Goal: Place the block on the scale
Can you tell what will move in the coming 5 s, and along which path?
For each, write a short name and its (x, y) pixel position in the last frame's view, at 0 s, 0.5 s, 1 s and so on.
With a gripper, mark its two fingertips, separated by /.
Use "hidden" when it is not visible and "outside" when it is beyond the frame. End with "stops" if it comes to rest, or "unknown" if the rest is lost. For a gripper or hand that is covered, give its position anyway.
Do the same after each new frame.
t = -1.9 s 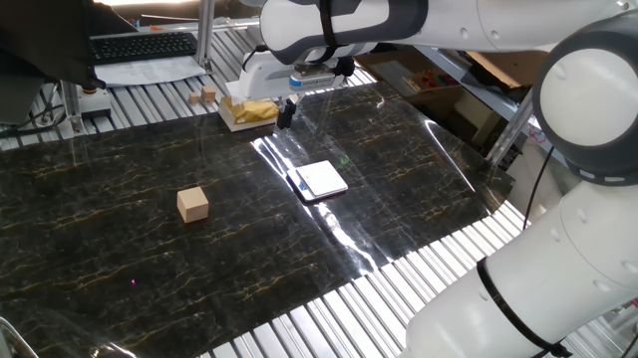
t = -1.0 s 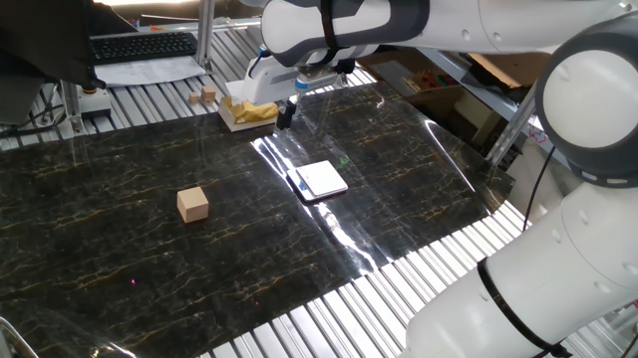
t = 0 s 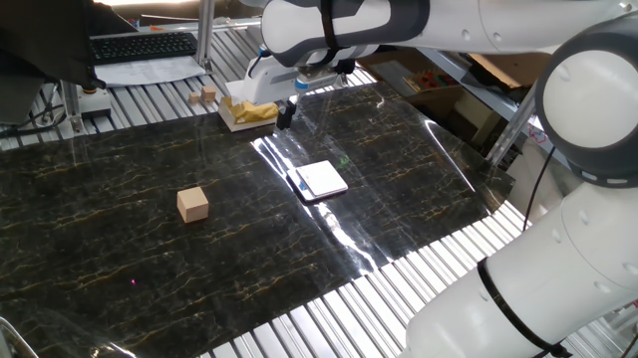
gripper: (283, 128)/(283, 128) (283, 128)/(283, 128) (283, 128)/(283, 128) (283, 128)/(283, 128) (281, 130)/(281, 130) (275, 144)/(275, 144) stops

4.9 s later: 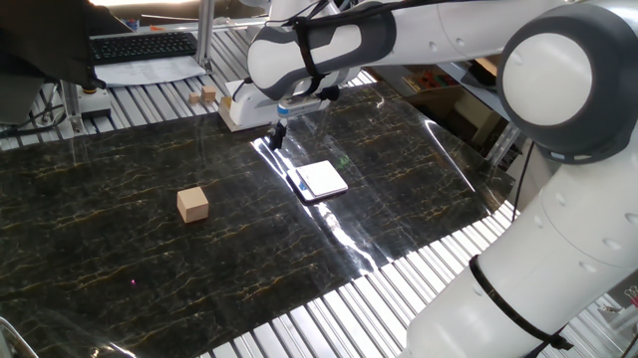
gripper: (275, 148)/(275, 148) (274, 148)/(274, 148) (274, 149)/(274, 149) (274, 149)/(274, 149) (274, 149)/(274, 149) (275, 149)/(275, 149) (275, 149)/(275, 149) (262, 165)/(262, 165) (240, 174)/(240, 174) (213, 188)/(213, 188) (206, 190)/(206, 190)

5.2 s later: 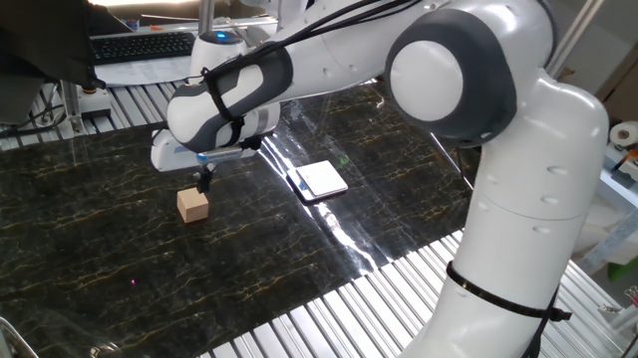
gripper: (203, 191)/(203, 191) (201, 193)/(201, 193) (194, 196)/(193, 196) (192, 196)/(192, 196) (192, 193)/(192, 193) (192, 193)/(192, 193) (192, 193)/(192, 193) (192, 193)/(192, 193) (212, 189)/(174, 198) (211, 191)/(173, 200) (212, 195)/(174, 204)

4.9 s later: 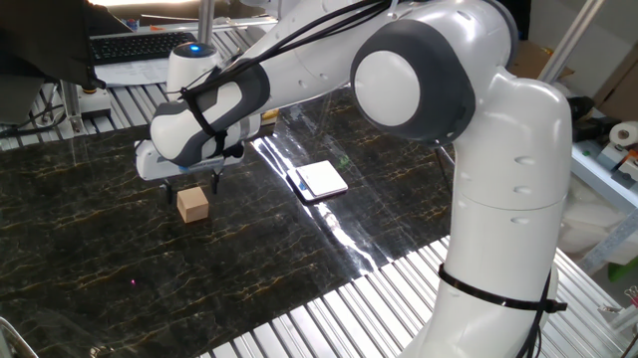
large wooden block: (192, 205) (192, 205) (192, 205) (192, 205) (192, 205) (192, 205) (195, 205) (195, 205) (196, 198) (200, 189) (211, 182)
gripper: (211, 193)/(173, 202) (212, 196)/(175, 205) (214, 198)/(177, 208) (214, 201)/(177, 210) (214, 202)/(177, 212) (213, 202)/(177, 212) (213, 202)/(177, 212) (213, 202)/(177, 212) (206, 199)/(185, 205) (209, 190)/(189, 195) (221, 182)/(201, 187)

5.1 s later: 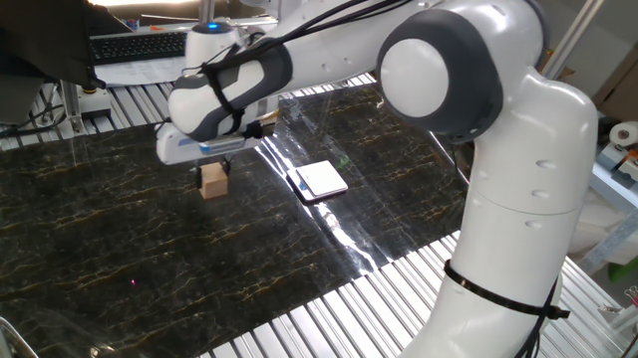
large wooden block: (213, 181) (225, 177) (235, 172) (240, 169) (245, 166) (259, 162) (276, 158) (292, 156) (300, 157) (307, 158) (314, 159)
gripper: (223, 181)/(203, 186) (238, 177)/(218, 181) (245, 173)/(225, 178) (250, 168)/(231, 172) (254, 168)/(235, 171) (267, 163)/(249, 167) (286, 159)/(269, 163) (299, 158)/(283, 162) (308, 159)/(292, 163) (315, 161)/(300, 165) (319, 162)/(304, 166)

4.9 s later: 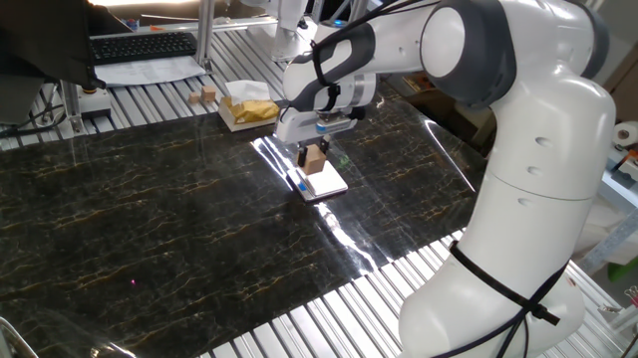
large wooden block: (313, 159) (315, 160) (316, 159) (321, 159) (328, 160) (325, 162) (322, 164) stops
gripper: (318, 161)/(303, 166) (321, 161)/(306, 166) (320, 162)/(305, 166) (326, 161)/(312, 165) (335, 161)/(321, 166) (331, 163)/(317, 167) (329, 165)/(315, 170) stops

